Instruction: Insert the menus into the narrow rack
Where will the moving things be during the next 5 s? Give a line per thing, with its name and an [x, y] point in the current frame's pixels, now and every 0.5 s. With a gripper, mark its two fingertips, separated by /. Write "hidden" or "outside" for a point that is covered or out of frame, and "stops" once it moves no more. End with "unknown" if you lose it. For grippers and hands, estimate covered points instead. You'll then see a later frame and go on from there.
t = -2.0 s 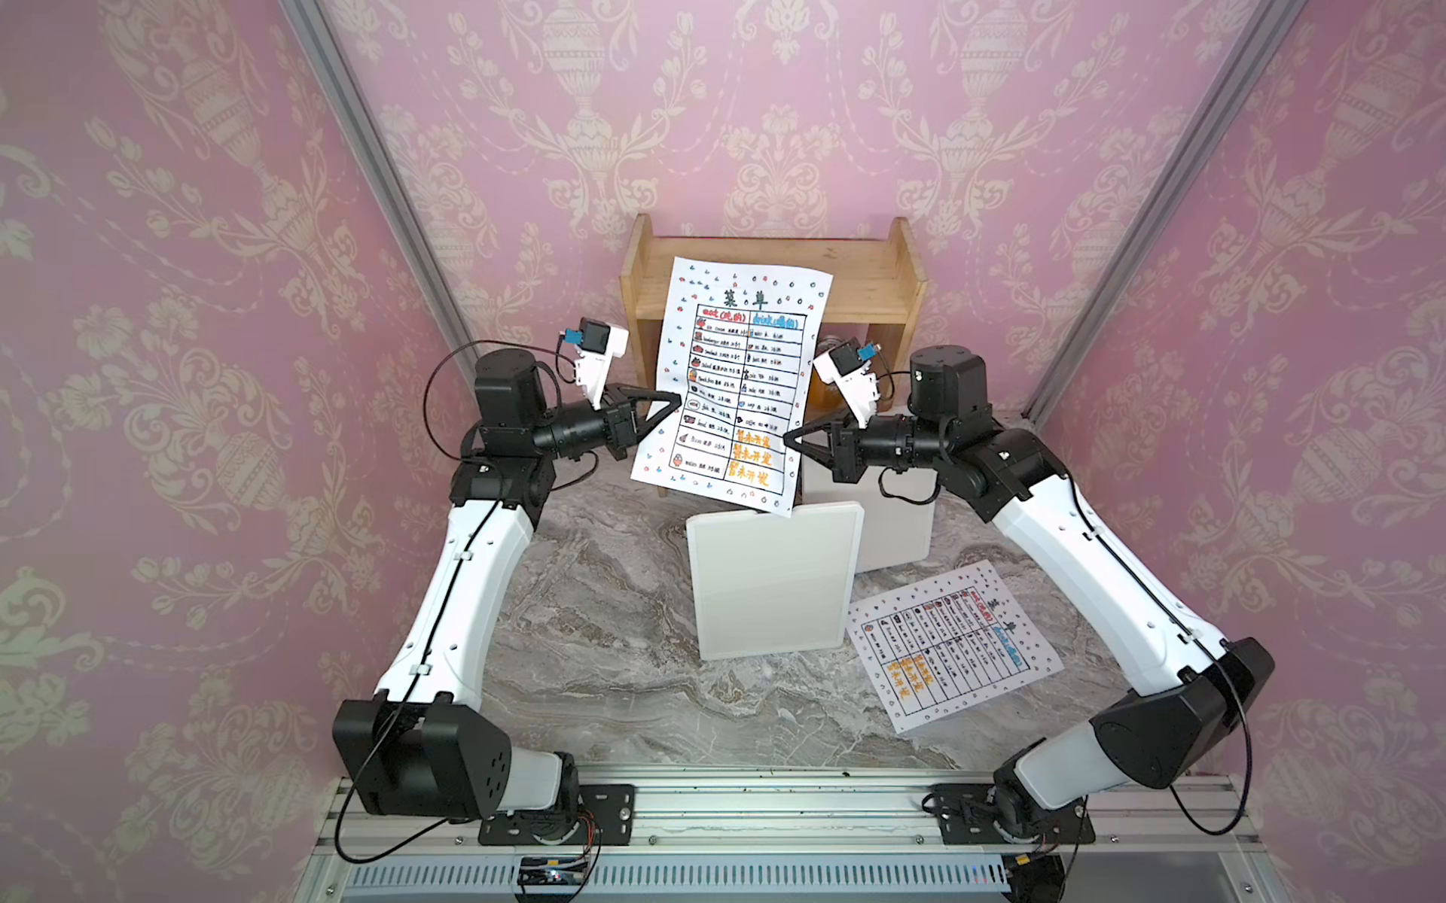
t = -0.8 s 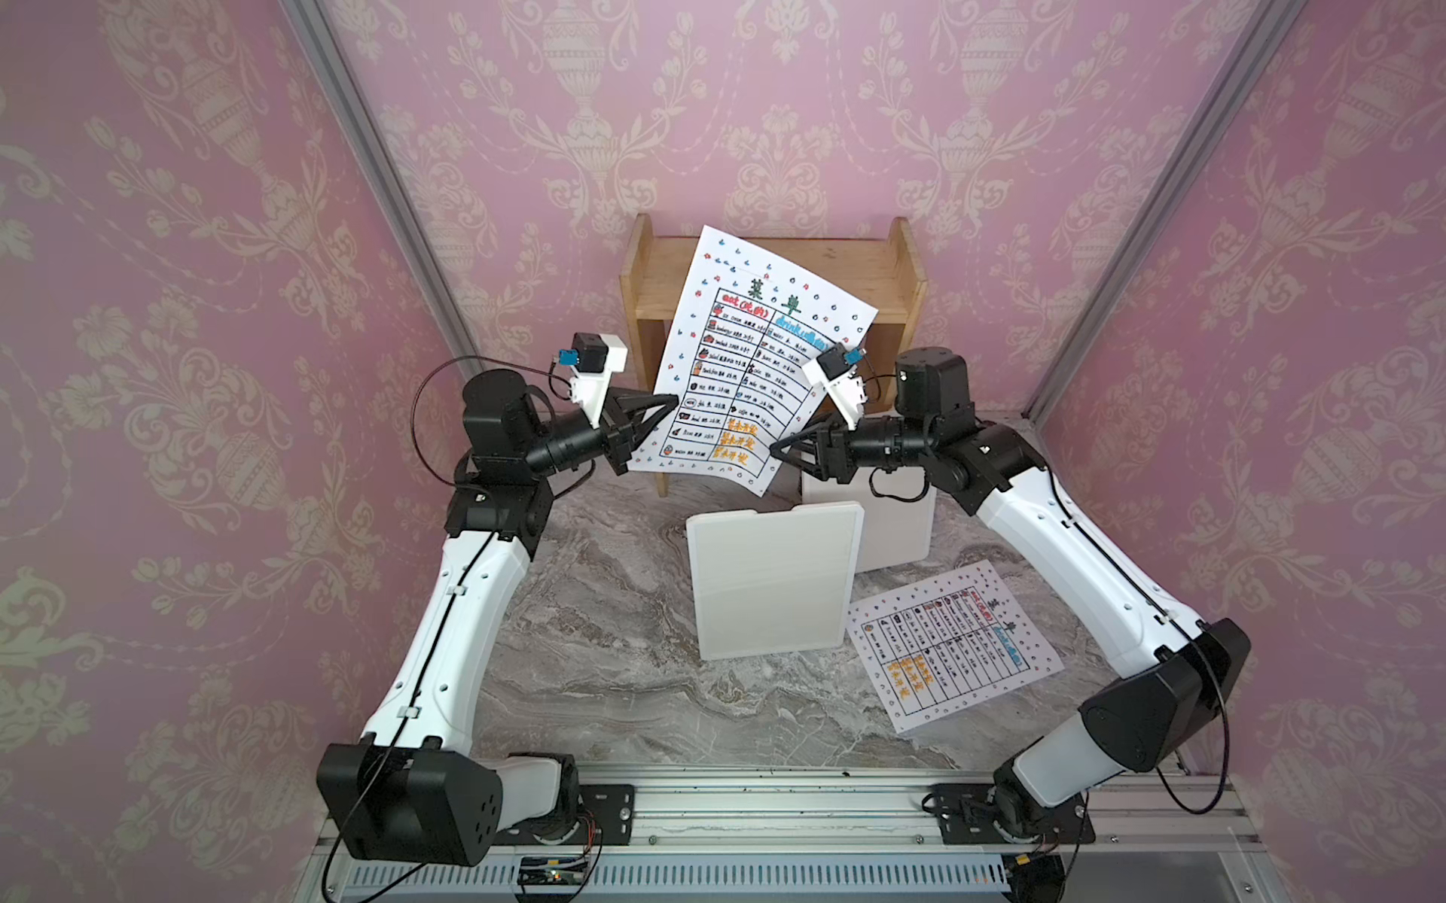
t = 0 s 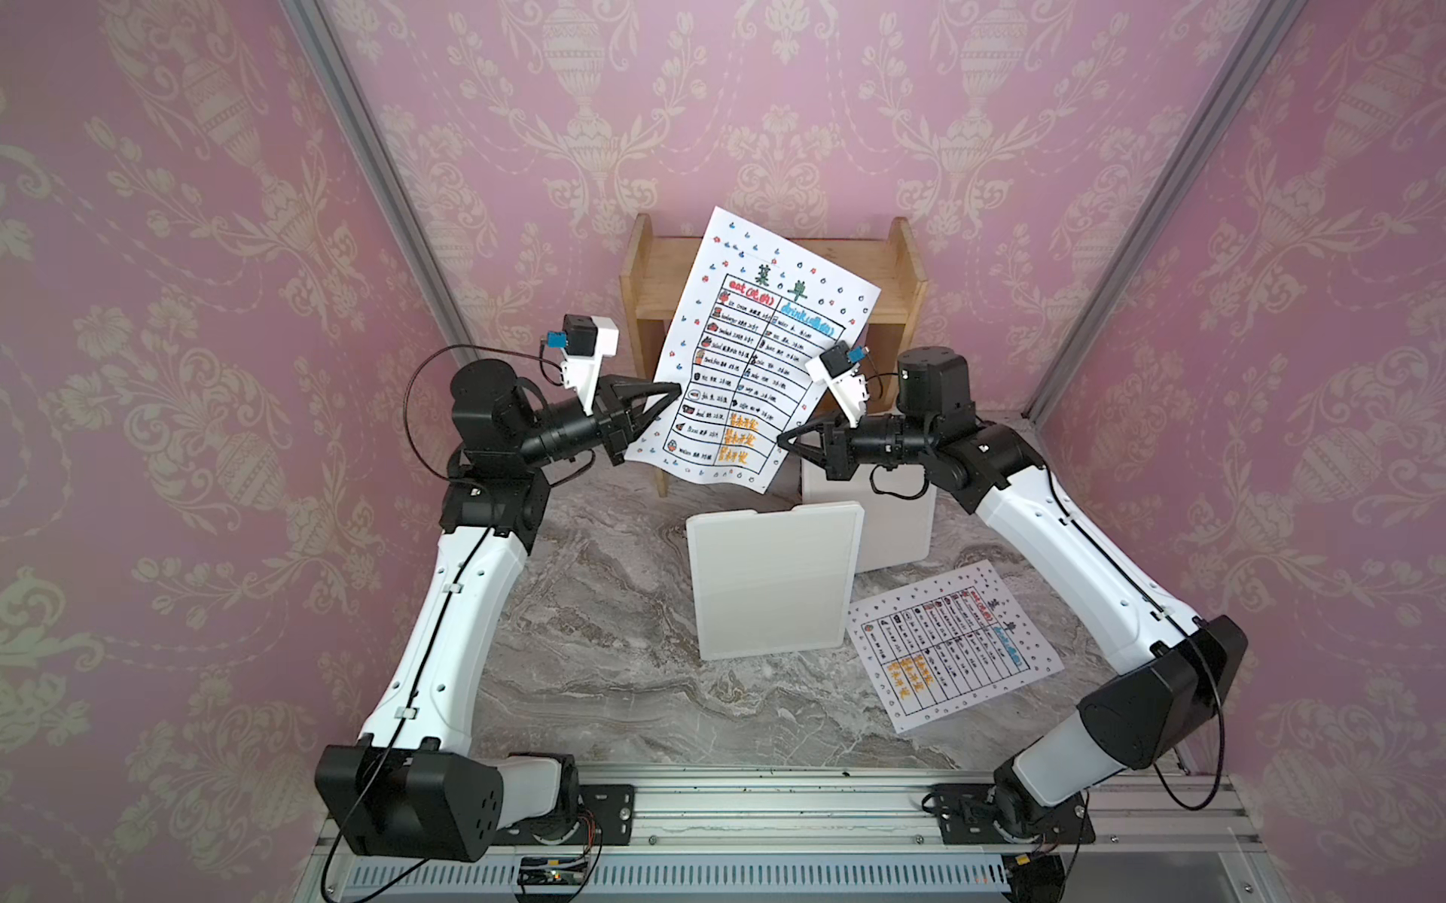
white menu sheet with dotted border: [748, 354] [759, 352] [767, 368] stops
robot's right gripper: [778, 440]/[779, 439] [789, 436]/[790, 435] [795, 449]/[795, 449] stops

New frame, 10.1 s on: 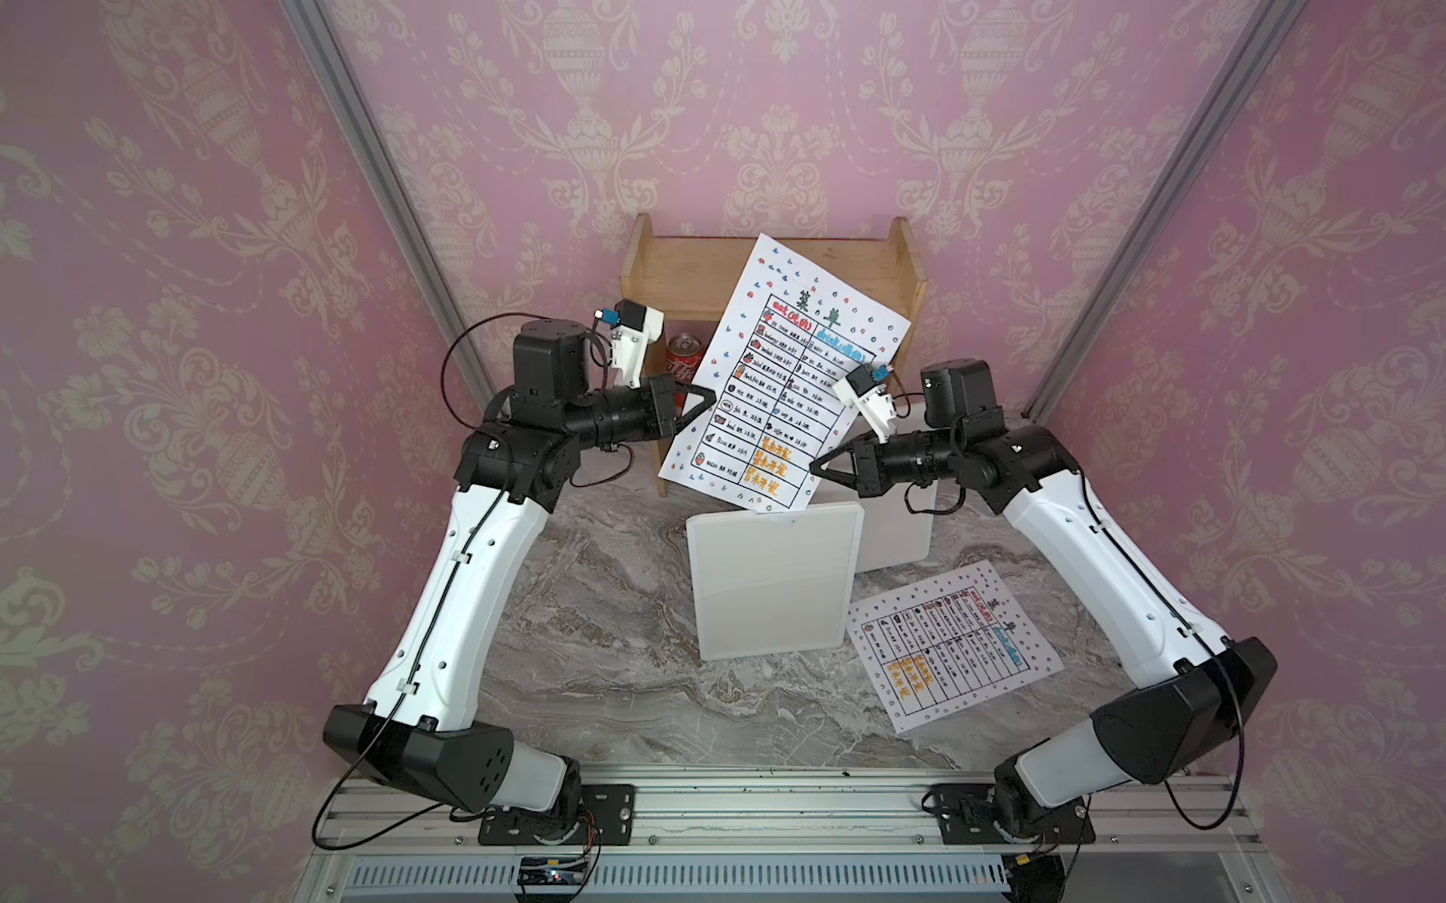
white menu sheet with dotted border: [784, 379] [786, 382] [788, 385] [787, 395] [785, 410] [780, 413] [777, 416] [776, 418] [790, 408] stops
robot's left gripper: [712, 396]/[712, 396] [712, 398]/[712, 398] [715, 404]/[715, 404] [717, 418]/[717, 418] [715, 438]/[715, 438] [716, 455]/[716, 455] [721, 467]/[721, 467] [723, 477]/[723, 477] [719, 474]/[729, 475] [724, 453]/[735, 454] [724, 469]/[725, 469]
robot's right gripper: [812, 468]/[812, 467] [816, 469]/[817, 468] [821, 474]/[821, 473] [823, 484]/[824, 483] [828, 486]/[829, 485] [834, 483]/[835, 482] [840, 475]/[840, 474] [841, 474]/[842, 473] [853, 467]/[854, 467] stops

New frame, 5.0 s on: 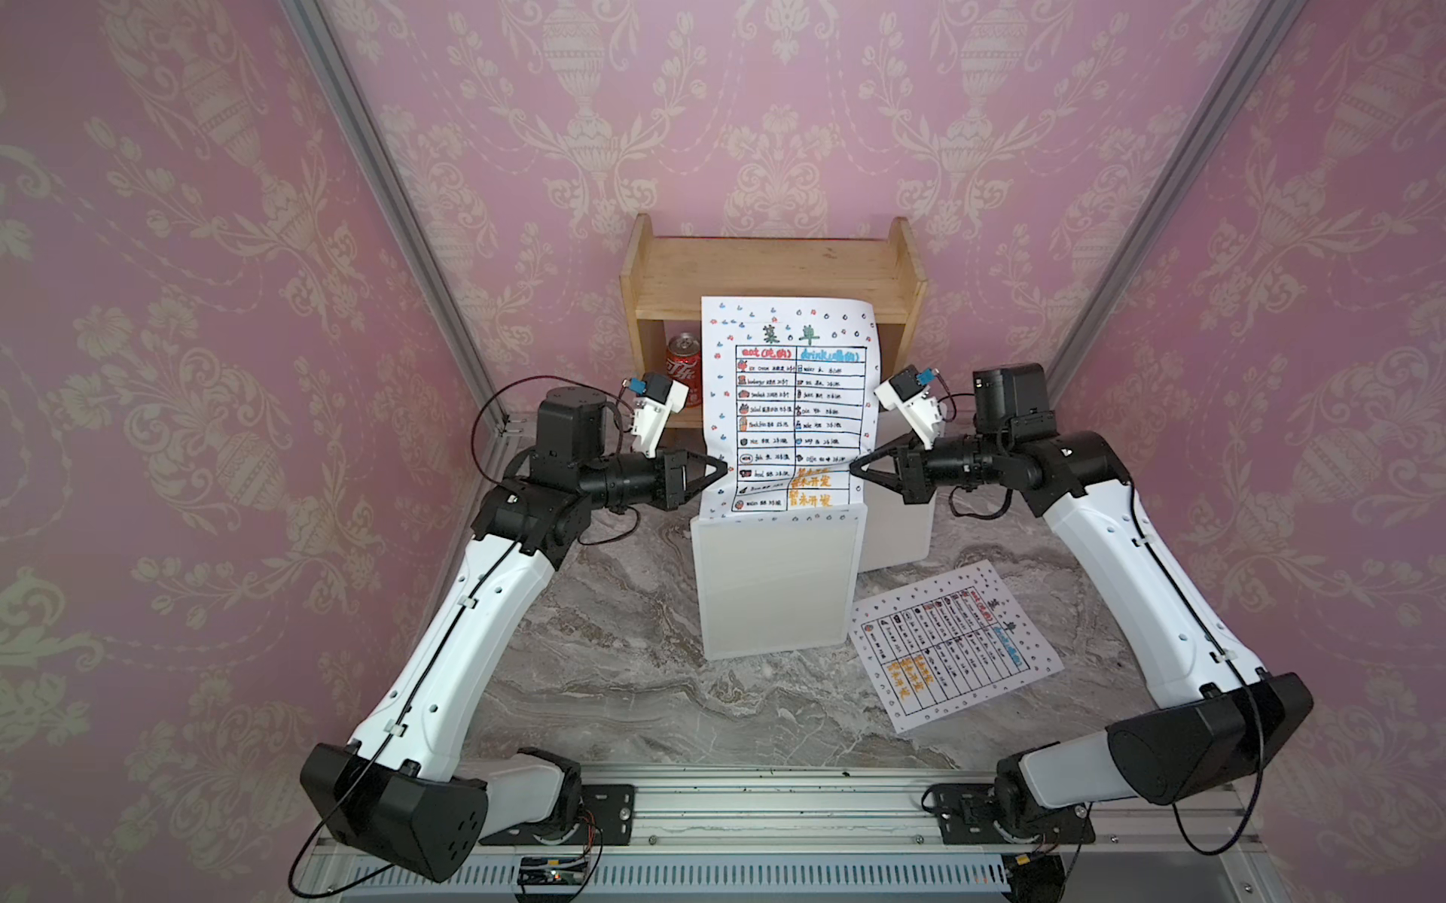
robot's right gripper: [852, 468]/[852, 467] [848, 464]/[854, 458] [836, 443]/[846, 431] [838, 436]/[839, 434] [839, 436]/[840, 436] [844, 444]/[844, 444] [837, 446]/[838, 446] [833, 450]/[833, 449] [833, 461]/[833, 460] [831, 437]/[836, 429] [827, 424]/[829, 421]

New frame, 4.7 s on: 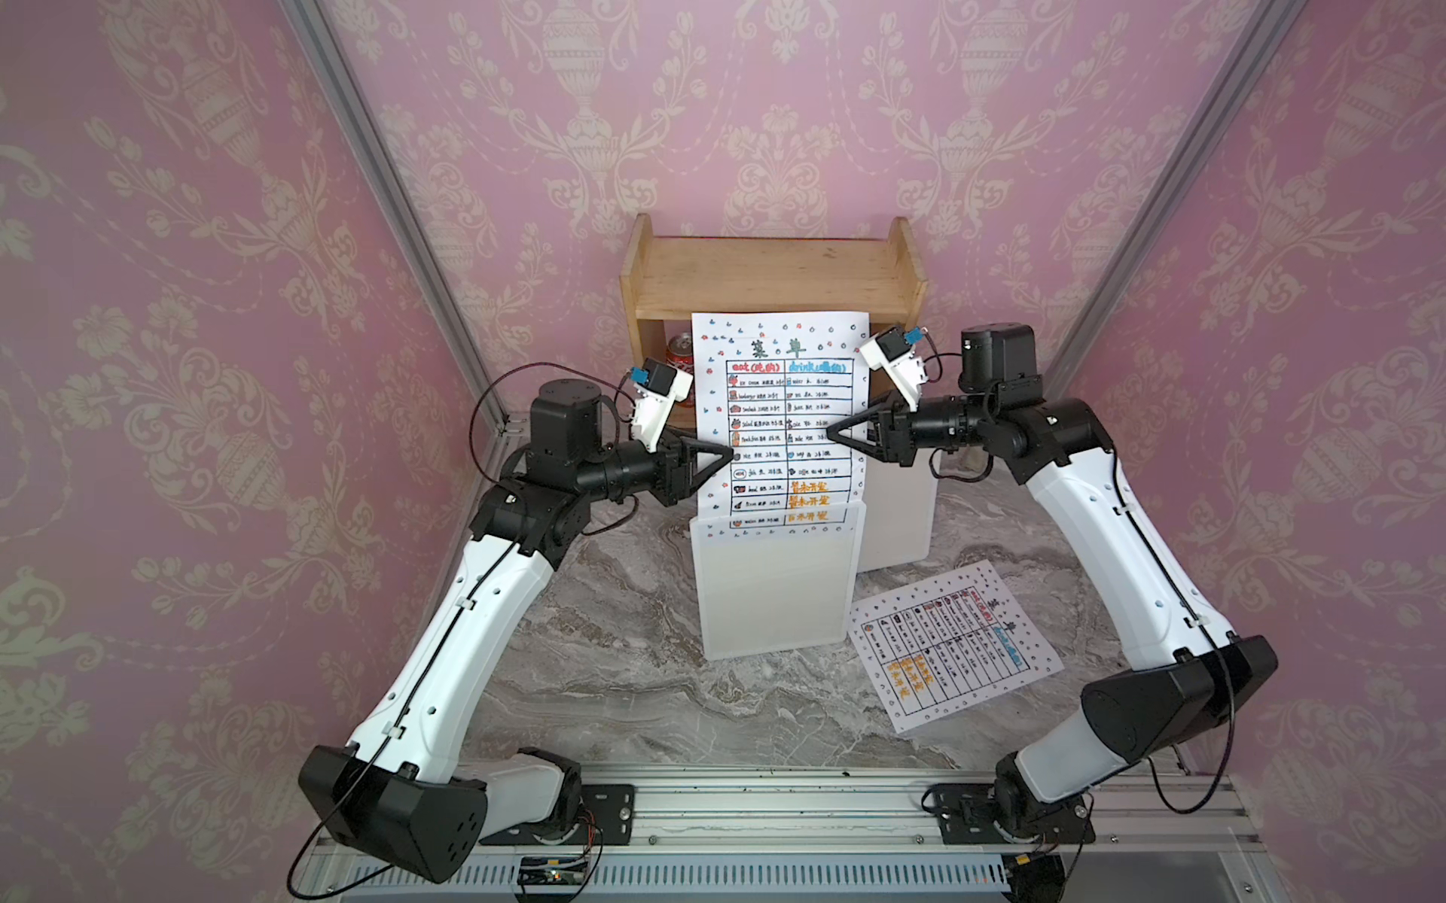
white menu sheet with dotted border: [780, 424] [784, 420] [775, 424] [773, 429] [773, 432] [777, 438] [776, 441] [776, 443] [774, 446] stops

